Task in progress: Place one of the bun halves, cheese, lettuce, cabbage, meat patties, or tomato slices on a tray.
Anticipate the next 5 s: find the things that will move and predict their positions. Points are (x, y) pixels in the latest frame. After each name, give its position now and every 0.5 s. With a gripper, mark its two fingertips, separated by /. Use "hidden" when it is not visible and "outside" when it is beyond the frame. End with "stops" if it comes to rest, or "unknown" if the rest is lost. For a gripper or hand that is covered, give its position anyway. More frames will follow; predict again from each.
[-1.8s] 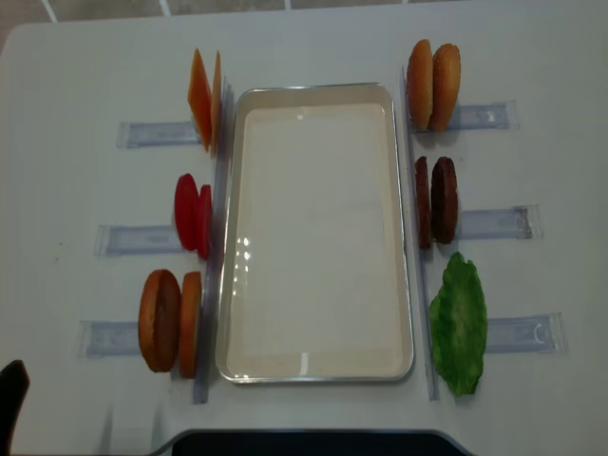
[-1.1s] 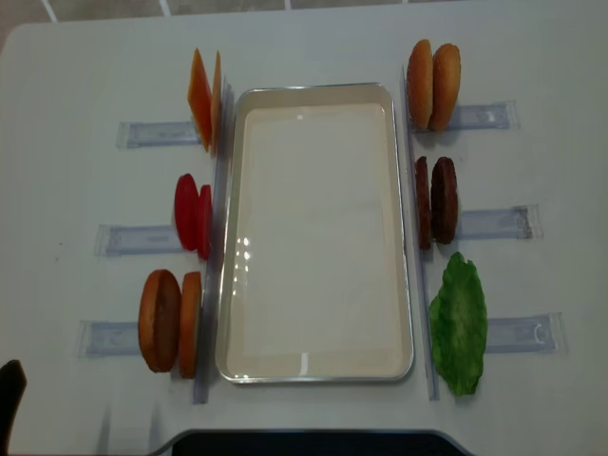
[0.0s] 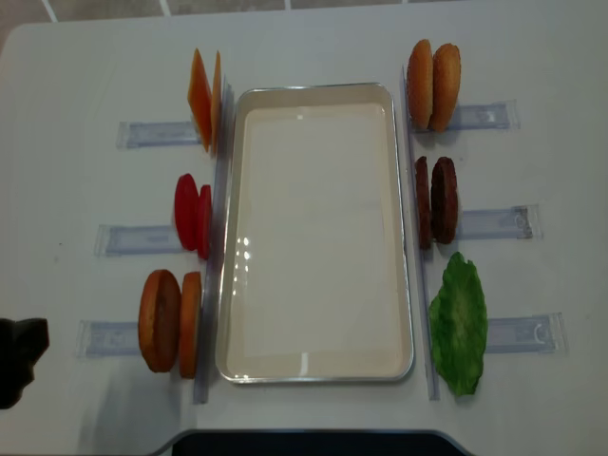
black robot gripper: (46, 325)/(17, 366) (66, 290)/(39, 312) (84, 261)/(58, 267) (90, 269)/(64, 271) (100, 273)/(74, 274) (130, 275)/(103, 277) (176, 287)/(148, 287) (198, 299)/(168, 298) (205, 299)/(174, 299) (210, 304)/(179, 303) (209, 308)/(180, 307)

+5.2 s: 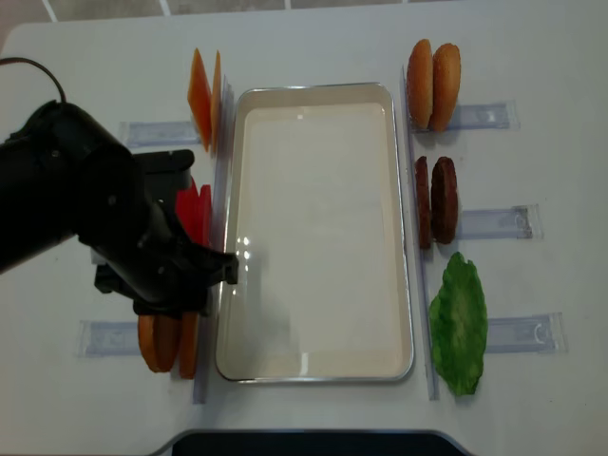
flat bun half with pale cut face: (190, 325) (189, 326) (197, 323) (237, 302) (285, 276) (319, 276) (328, 280) (323, 283) (313, 293) (310, 297) (310, 297)
black robot gripper: (204, 308)/(180, 307) (199, 310)/(180, 309) (200, 305)/(183, 304) (235, 286)/(219, 288) (279, 264)/(264, 269) (313, 264)/(299, 269) (322, 268)/(308, 273) (319, 275)/(302, 279) (307, 284)/(283, 285) (272, 266)/(242, 265) (189, 238)/(156, 237)

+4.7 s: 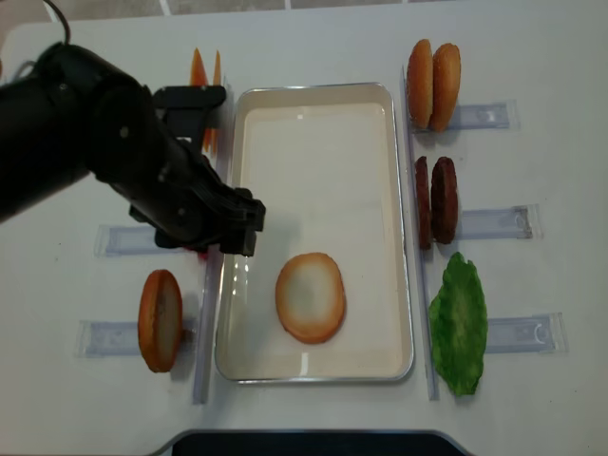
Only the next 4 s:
black robot gripper: (251, 250)/(219, 249) (142, 229)/(110, 229) (76, 242)/(45, 239) (69, 294)/(37, 300) (67, 350)/(33, 366) (55, 361)/(14, 371) (44, 370)/(0, 375) (38, 371)/(0, 375) (31, 366)/(0, 370)

